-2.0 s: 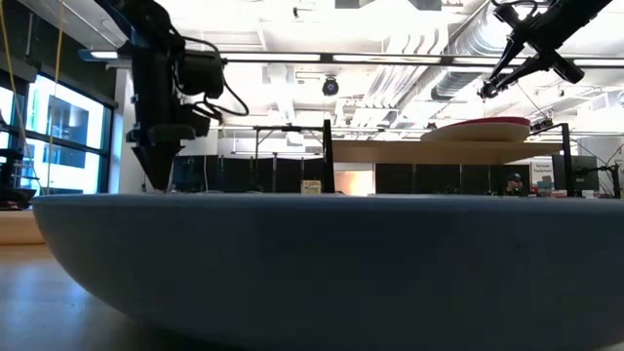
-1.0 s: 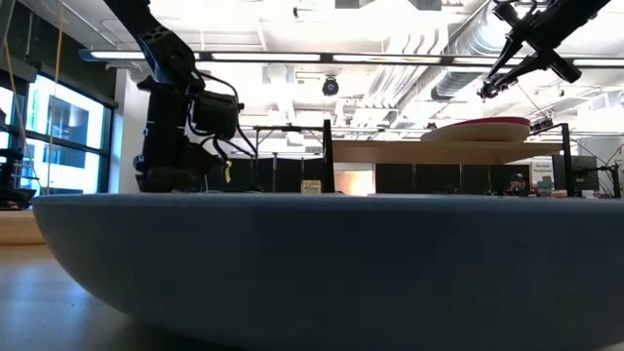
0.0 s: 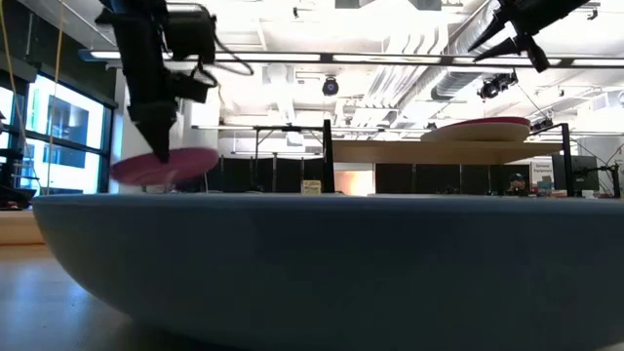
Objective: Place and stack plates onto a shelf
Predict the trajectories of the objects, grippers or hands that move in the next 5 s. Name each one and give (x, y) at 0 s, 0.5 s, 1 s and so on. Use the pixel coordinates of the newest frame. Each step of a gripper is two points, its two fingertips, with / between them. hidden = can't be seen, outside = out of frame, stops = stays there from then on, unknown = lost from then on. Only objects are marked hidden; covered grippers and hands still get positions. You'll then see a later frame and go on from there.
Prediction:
purple plate: (165, 167) (222, 98) (272, 42) (275, 54) (279, 66) (278, 90) (280, 107) (284, 107) (284, 107) (288, 104) (293, 98)
robot's left gripper: (167, 160)/(167, 160) (212, 102)/(212, 102) (251, 57)/(251, 57) (260, 44)/(260, 44) (234, 76)/(234, 76) (211, 104)/(211, 104) (217, 112)/(217, 112) (218, 112)/(218, 112) (219, 112)/(219, 112) (224, 110)/(224, 110) (230, 105)/(230, 105)
robot's right gripper: (466, 52)/(470, 59) (450, 24)/(452, 31) (432, 15)/(436, 30) outside/(403, 4) (380, 10)/(383, 23) (362, 59)/(369, 72) (358, 88)/(367, 100) (340, 103)/(350, 112) (344, 115)/(346, 116) stops

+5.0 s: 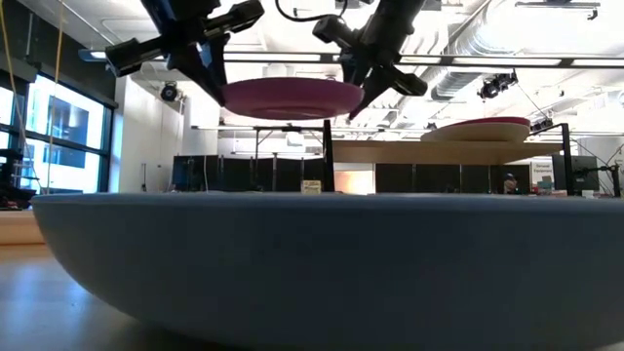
purple plate: (293, 98) (293, 99) (293, 100) (318, 108) (379, 66) (425, 75) (454, 89) (473, 106) (474, 113) (478, 116) (474, 118)
robot's left gripper: (230, 105)/(230, 105) (230, 104)/(229, 105) (236, 102)/(225, 107) (239, 87)/(229, 96) (234, 92)/(228, 100) (231, 106)/(228, 111) stops
robot's right gripper: (344, 114)/(348, 116) (345, 101)/(345, 102) (350, 104)/(350, 104) (368, 100)/(368, 100) (420, 62)/(420, 62) (478, 67)/(478, 67) (505, 92)/(505, 92) (516, 105)/(516, 105) (519, 113)/(519, 113) (516, 114)/(523, 116) (513, 110)/(521, 113)

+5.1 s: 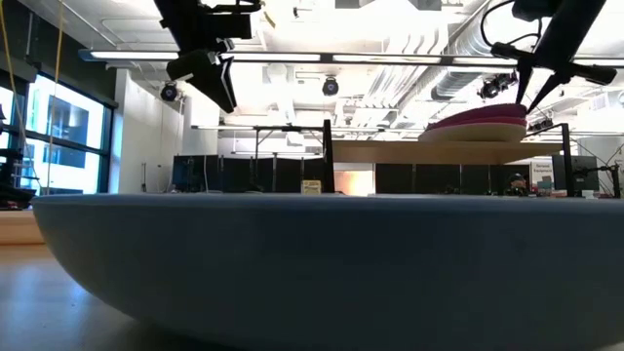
robot's left gripper: (234, 107)/(232, 112) (237, 106)/(235, 111) (241, 105)/(238, 109) (238, 107)/(236, 111) (214, 118)/(210, 116) (200, 112)/(193, 107) (188, 112)/(179, 106) stops
robot's right gripper: (516, 110)/(524, 113) (518, 109)/(526, 111) (516, 119)/(525, 121) (516, 112)/(524, 114) (498, 81)/(504, 85) (460, 38)/(465, 46) (431, 35)/(438, 45) (419, 55)/(429, 67) (466, 118)/(478, 132) (499, 188)/(510, 199) (473, 161)/(483, 172)

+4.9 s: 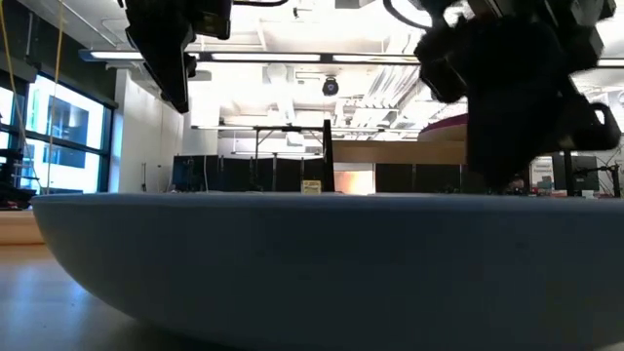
blue plate: (375, 271) (375, 271) (375, 271) (379, 270) (397, 262) (416, 255) (420, 91) (411, 31) (423, 34) (447, 48) (470, 63)
robot's left gripper: (184, 113)/(181, 106) (195, 109)/(193, 101) (195, 110)/(193, 102) (195, 110)/(193, 102) (195, 110)/(192, 103) (194, 110)/(192, 103) (194, 110)/(192, 103) (199, 112)/(196, 106) (212, 118)/(208, 115) (220, 125)/(216, 125) (229, 127)/(225, 127)
robot's right gripper: (479, 171)/(490, 183) (474, 119)/(483, 127) (483, 183)/(492, 189) (481, 220)/(489, 224) (490, 243)/(495, 245) (499, 203)/(499, 203) (470, 88)/(470, 88) (458, 46)/(458, 46) (469, 39)/(469, 39) (504, 53)/(504, 53) (530, 60)/(530, 60)

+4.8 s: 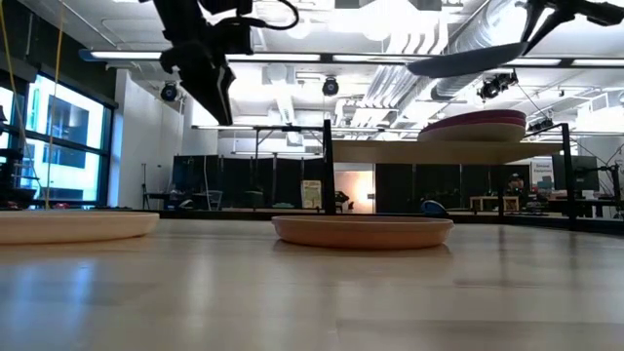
blue plate: (466, 60) (476, 67) (475, 80) (474, 92) (474, 103) (474, 106) (474, 110) (472, 111) (470, 112) (468, 113) (473, 109)
robot's right gripper: (519, 55)/(519, 55) (525, 61)/(525, 61) (511, 79)/(511, 79) (526, 90)/(526, 90) (519, 92)/(519, 92) (507, 111)/(507, 111) (518, 109)/(518, 109) (515, 112)/(515, 112) (515, 115)/(515, 115) (516, 115)/(516, 115) (523, 111)/(523, 111)

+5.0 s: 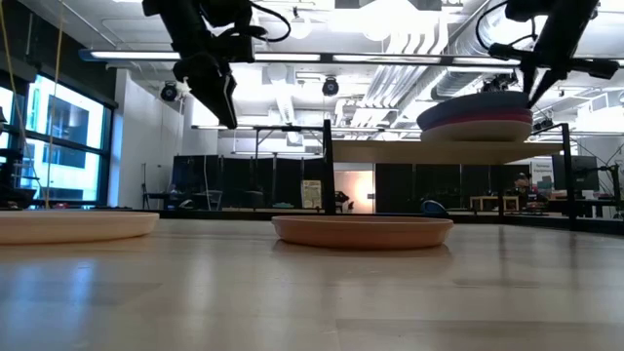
blue plate: (473, 109) (472, 108) (477, 108) (483, 108) (485, 109) (486, 109) stops
robot's right gripper: (523, 111)/(523, 111) (522, 110)/(522, 110) (526, 111)/(526, 111) (540, 106)/(540, 106) (536, 105)/(536, 105) (538, 107)/(538, 107) (534, 110)/(534, 110) (530, 109)/(539, 110) (524, 99)/(541, 103) (512, 84)/(527, 92) (516, 75)/(530, 84)

